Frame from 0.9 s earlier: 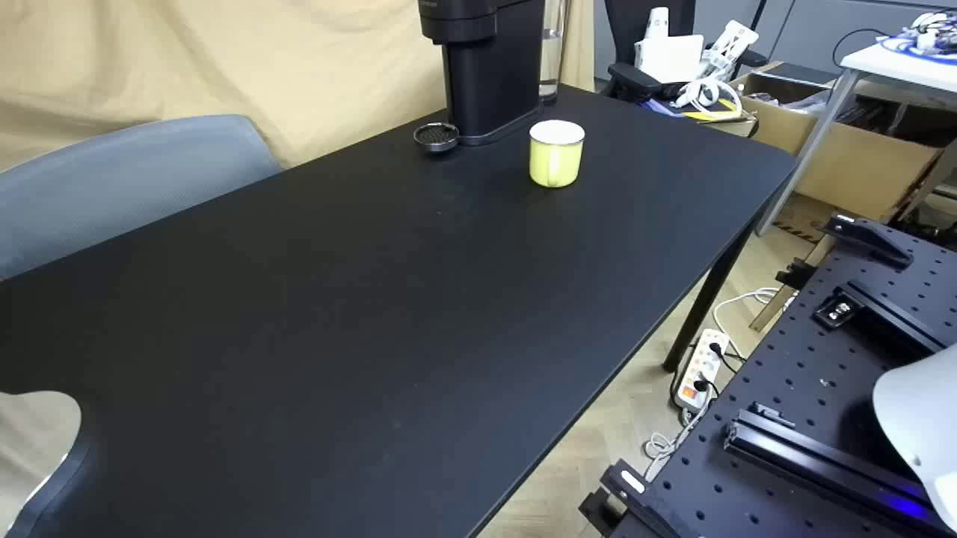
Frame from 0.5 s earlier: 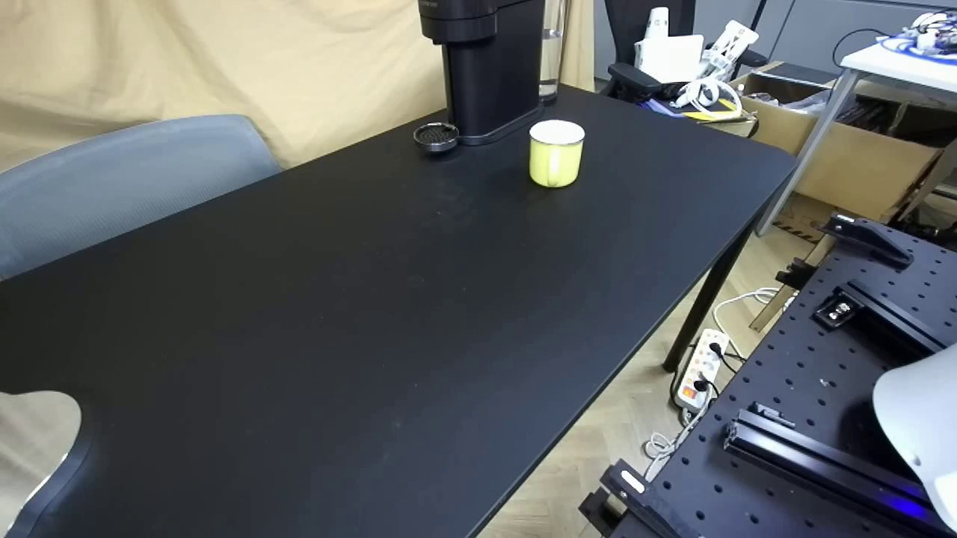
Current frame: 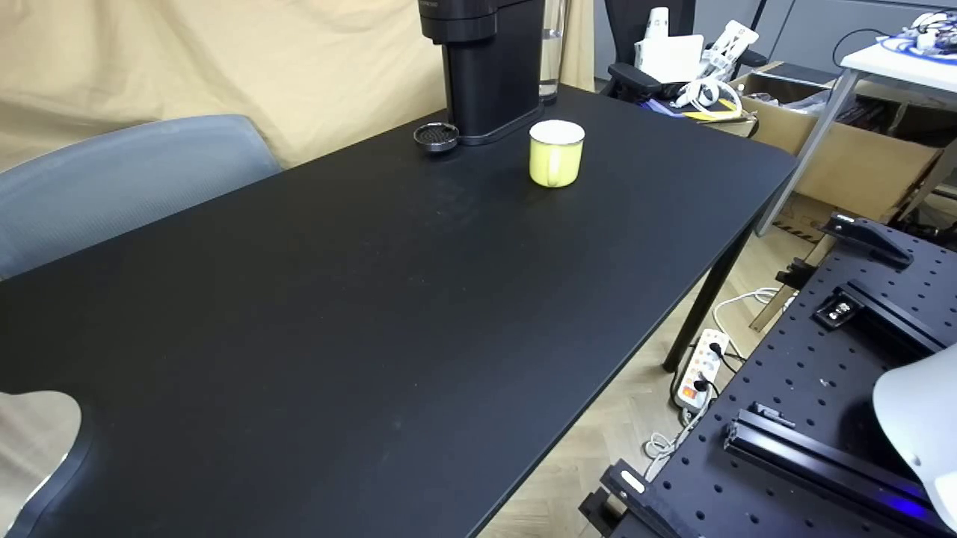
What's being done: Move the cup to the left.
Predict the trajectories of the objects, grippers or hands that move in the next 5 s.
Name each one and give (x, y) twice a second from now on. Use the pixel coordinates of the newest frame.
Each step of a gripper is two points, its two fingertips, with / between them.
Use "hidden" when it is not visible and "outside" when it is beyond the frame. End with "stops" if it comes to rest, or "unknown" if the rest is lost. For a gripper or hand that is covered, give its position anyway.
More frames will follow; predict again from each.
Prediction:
gripper: outside outside outside outside/(608, 9) (632, 47)/(584, 61) (585, 86)/(543, 102) (554, 118)/(515, 133) (550, 129)/(511, 144) (539, 145)/(517, 154) (536, 147)/(530, 149) (528, 146)/(524, 148)

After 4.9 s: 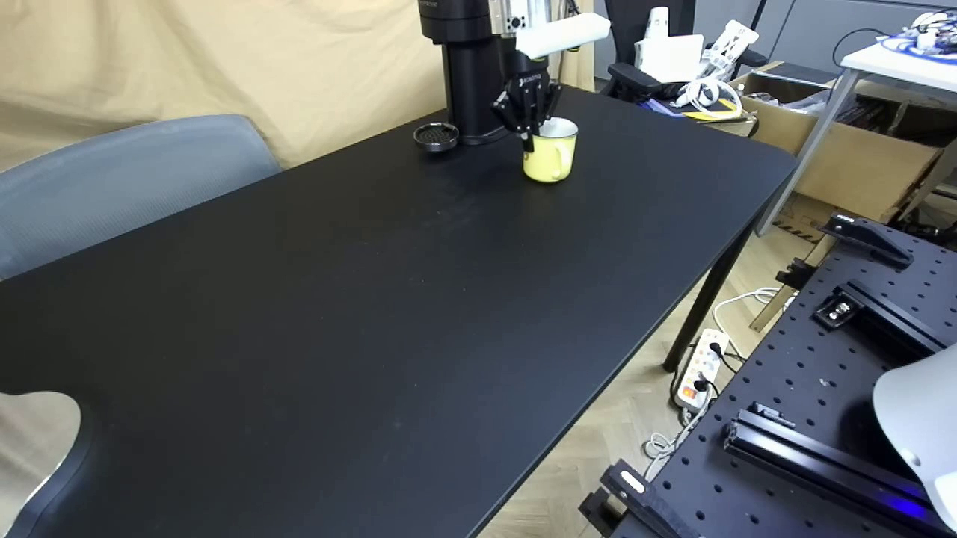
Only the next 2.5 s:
yellow cup: (549, 149) (521, 158) (494, 166) (468, 174) (466, 178) (465, 182)
gripper: (534, 147)/(529, 148) (498, 142)/(493, 145) (464, 152)/(460, 154) (452, 177)/(448, 180) (451, 183)/(446, 188) (460, 166)/(438, 187)

